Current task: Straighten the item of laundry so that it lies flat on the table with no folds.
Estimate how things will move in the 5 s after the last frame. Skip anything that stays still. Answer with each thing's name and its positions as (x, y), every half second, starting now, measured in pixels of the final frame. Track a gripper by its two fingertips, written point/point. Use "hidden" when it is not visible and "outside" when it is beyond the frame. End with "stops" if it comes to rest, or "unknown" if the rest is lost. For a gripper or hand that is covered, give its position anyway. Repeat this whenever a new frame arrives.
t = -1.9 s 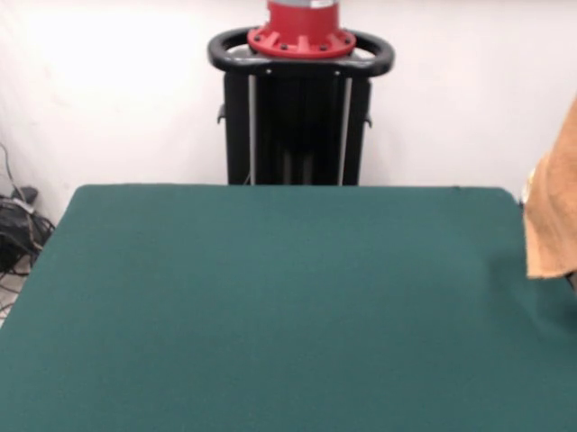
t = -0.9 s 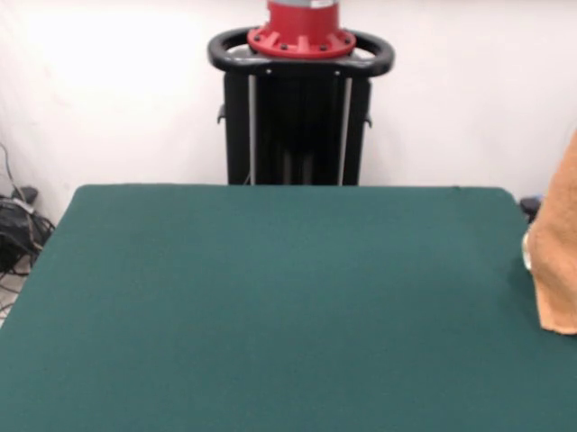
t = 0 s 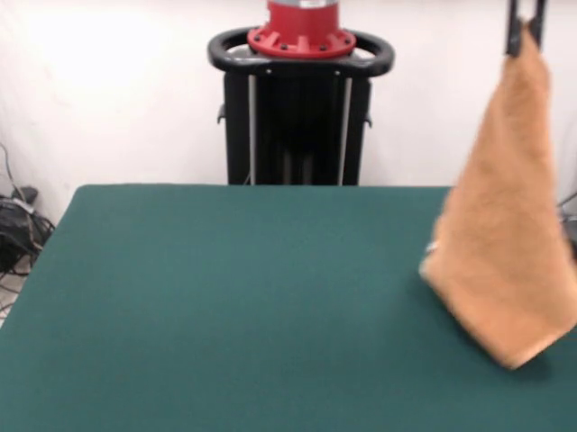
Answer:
orange towel: (507, 232) (442, 262) (425, 268) (414, 274) (405, 274) (391, 272) (375, 274) (352, 284) (326, 295) (311, 328) (305, 352)
gripper: (526, 52)/(526, 52) (466, 76)/(466, 76) (445, 95)/(445, 95) (400, 126)/(400, 126) (347, 153)/(347, 153) (320, 164)/(320, 164) (294, 179)/(294, 179) (263, 212)/(263, 212) (223, 237)/(223, 237) (202, 252)/(202, 252) (187, 271)/(187, 271)

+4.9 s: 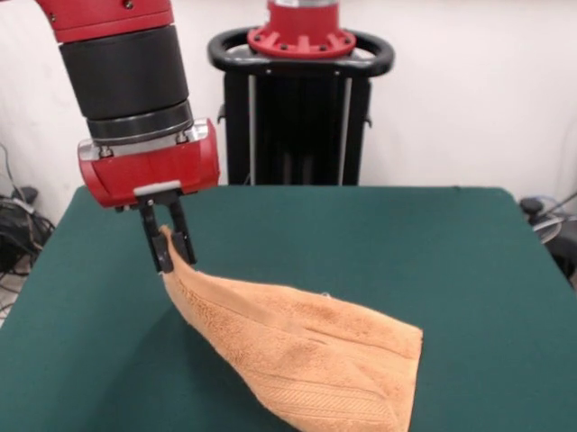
orange towel: (307, 351) (302, 355) (297, 360) (292, 367) (269, 374) stops
gripper: (191, 263)/(191, 263) (181, 280)/(181, 280) (171, 299)/(171, 299) (158, 322)/(157, 322) (176, 320)/(130, 332) (165, 294)/(116, 305) (236, 241)/(190, 253) (353, 244)/(312, 256) (372, 249)/(331, 261) (325, 255)/(281, 265) (273, 264)/(229, 273)

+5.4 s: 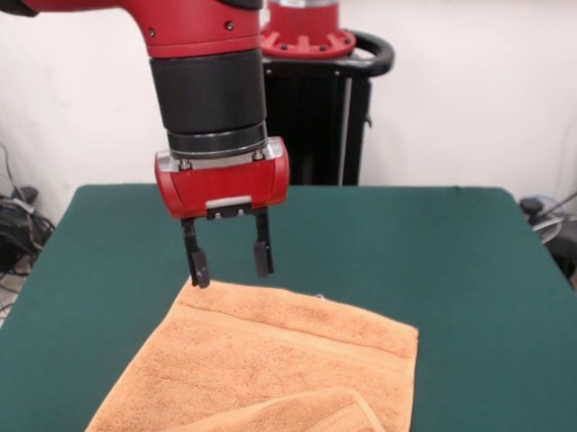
gripper: (265, 274)/(222, 283) (258, 286)/(214, 294) (232, 286)/(188, 294) (214, 282)/(170, 289) (221, 276)/(183, 283) (250, 282)/(216, 290) (262, 285)/(229, 294) (246, 285)/(213, 293) (212, 281)/(179, 288) (197, 281)/(166, 287) (215, 284)/(186, 289)

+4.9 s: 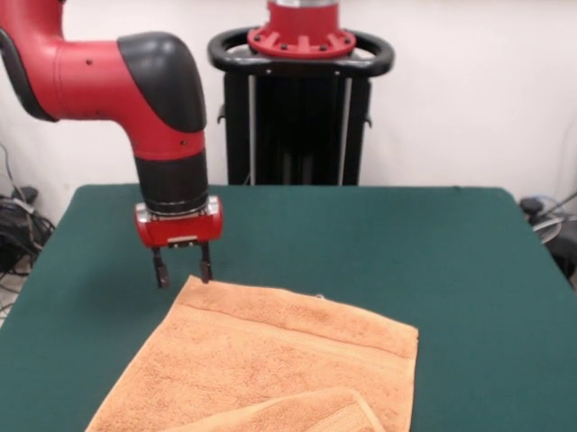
orange towel: (269, 374) (269, 374) (269, 374) (269, 374) (267, 373) (265, 372) (261, 362) (244, 322) (231, 283) (231, 277) (234, 286)
gripper: (210, 284)/(181, 289) (227, 283)/(199, 289) (227, 284)/(199, 289) (227, 283)/(199, 289) (205, 289)/(205, 289) (205, 289)/(205, 289) (213, 271)/(213, 271) (224, 213)/(224, 213) (213, 173)/(213, 173) (217, 161)/(216, 161) (235, 160)/(209, 162)

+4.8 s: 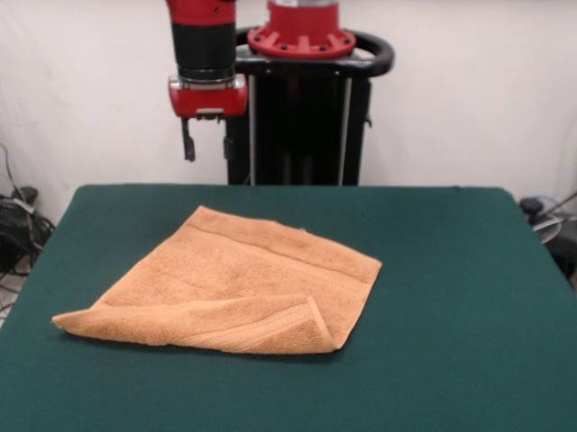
gripper: (232, 160)/(206, 163) (253, 162)/(227, 165) (299, 176)/(273, 180) (311, 208)/(284, 213) (313, 230)/(284, 234) (342, 275)/(311, 279) (324, 287)/(294, 291) (314, 285)/(285, 289) (330, 293)/(302, 297) stops

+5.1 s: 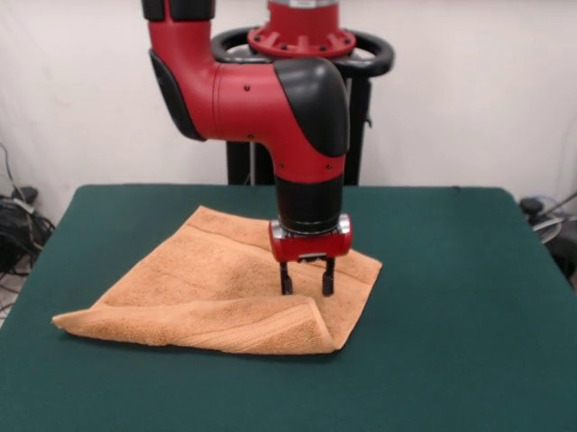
gripper: (329, 295)/(301, 299) (329, 296)/(301, 300) (329, 297)/(301, 301) (329, 298)/(301, 302) (328, 298)/(300, 303) (308, 306)/(308, 306) (309, 306)/(308, 306) (325, 306)/(297, 310) (325, 306)/(297, 310) (325, 307)/(297, 311) (328, 314)/(300, 318)

